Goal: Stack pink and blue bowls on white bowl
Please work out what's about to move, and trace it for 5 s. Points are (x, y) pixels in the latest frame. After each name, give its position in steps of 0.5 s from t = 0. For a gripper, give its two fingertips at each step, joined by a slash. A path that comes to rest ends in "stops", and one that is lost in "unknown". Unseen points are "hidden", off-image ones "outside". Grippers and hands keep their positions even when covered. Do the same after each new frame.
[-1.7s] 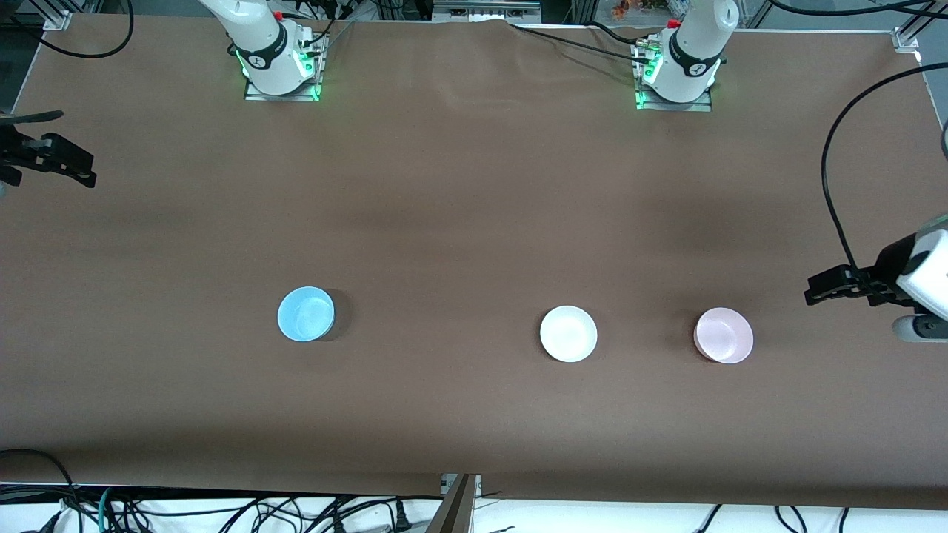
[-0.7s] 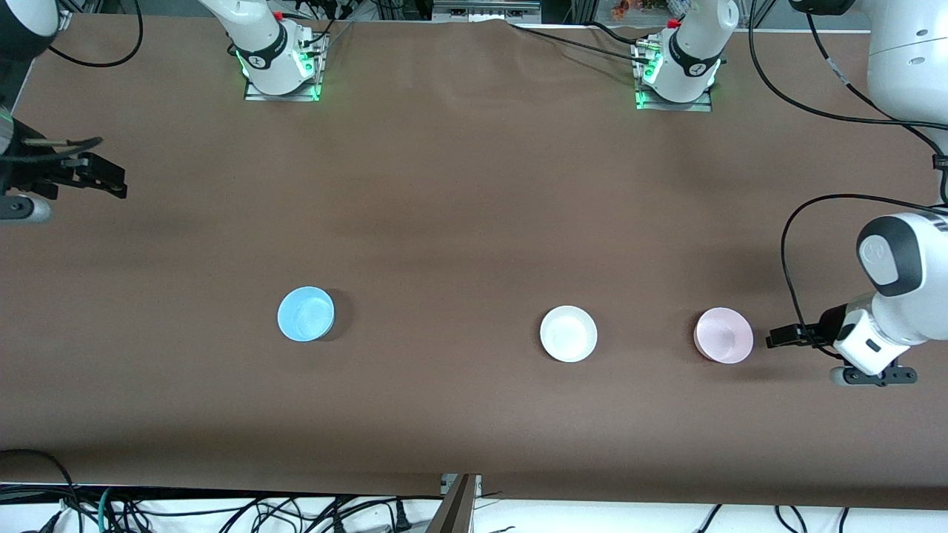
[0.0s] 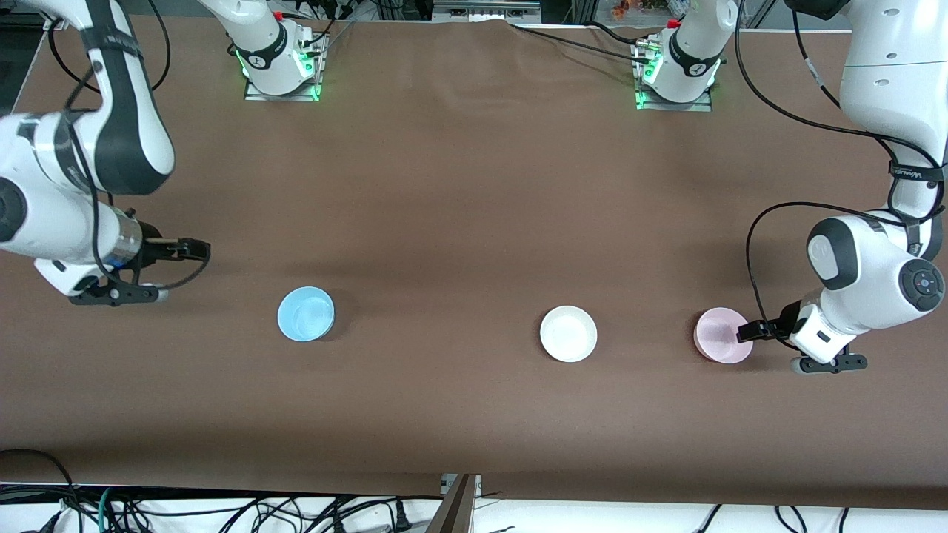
pink bowl: (723, 336) (723, 336) (723, 336) (723, 336) (723, 336) (723, 336) (723, 336) (723, 336) (722, 336) (708, 345) (694, 353)
robot's left gripper: (739, 339)/(776, 337) (735, 336)/(768, 333) (732, 337)/(759, 335) (734, 337)/(754, 335) (736, 337)/(757, 336) (738, 335)/(757, 334) (738, 335)/(755, 334) (741, 334)/(751, 334) (745, 334)/(746, 334) (744, 336)/(746, 336) (721, 347)/(722, 347)
robot's right gripper: (155, 258)/(204, 257) (211, 286)/(254, 286) (253, 312)/(292, 311) (263, 318)/(291, 317) (278, 317)/(283, 317) (284, 316)/(285, 316) (285, 316)/(286, 316) (287, 316)/(288, 316) (288, 316)/(289, 316) (295, 318)/(296, 318) (296, 319)/(297, 318)

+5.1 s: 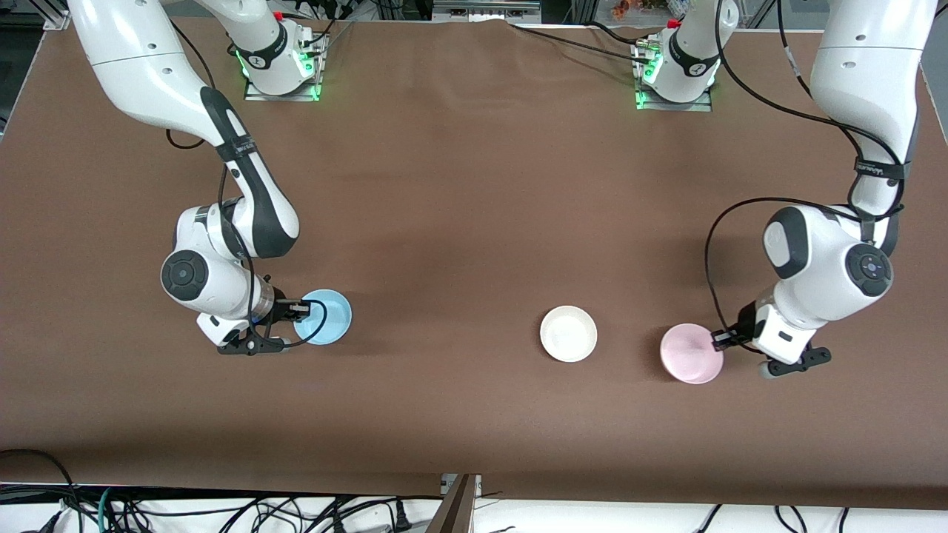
blue bowl: (323, 317) (332, 315) (343, 314) (358, 313) (379, 311) (399, 309) (415, 308) (425, 308) (446, 308) (488, 308) (530, 309)
pink bowl: (692, 354) (638, 345) (596, 335) (579, 330) (573, 329) stops
robot's left gripper: (714, 347)/(715, 347) (650, 337)/(651, 337) (612, 324)/(613, 323) (598, 319)/(599, 318) (593, 316)/(594, 316) (586, 318)/(587, 317) (587, 318)/(588, 317) (586, 318)/(588, 317) (585, 327)/(593, 323) (618, 334)/(619, 333) (704, 348)/(704, 348)
robot's right gripper: (296, 319)/(297, 319) (301, 318)/(302, 318) (316, 318)/(317, 318) (331, 317)/(332, 317) (345, 315)/(346, 315) (373, 312)/(374, 312) (387, 310)/(389, 310) (397, 310)/(398, 310) (416, 308)/(418, 308) (462, 305)/(463, 305) (511, 306)/(512, 306)

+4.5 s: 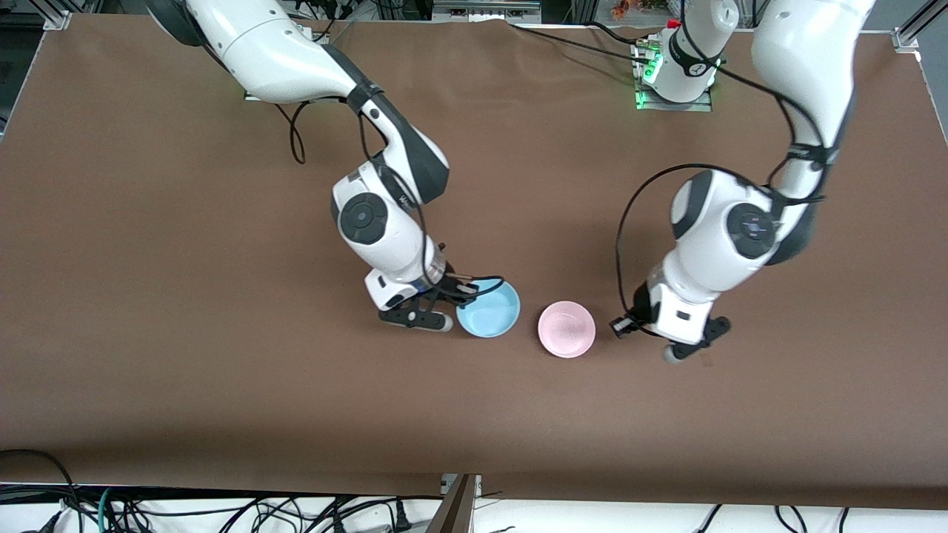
blue bowl: (487, 308) (529, 309) (555, 309) (561, 309) (561, 313) (566, 329) stops
robot's left gripper: (617, 333)/(617, 333) (702, 348)/(702, 348) (765, 341)/(765, 341) (760, 337)/(761, 337) (757, 334)/(758, 334) (756, 333)/(757, 333) (757, 333)/(757, 333) (765, 333)/(766, 332) (789, 334)/(804, 330) (785, 336)/(824, 323) (807, 331)/(853, 318)
robot's right gripper: (461, 305)/(462, 305) (510, 306)/(511, 306) (530, 307)/(531, 307) (538, 306)/(539, 306) (538, 309)/(539, 310) (531, 309)/(545, 311) (506, 298)/(544, 305) (414, 313)/(458, 309) (317, 308)/(365, 301) (197, 278)/(250, 272) (75, 229)/(135, 231)

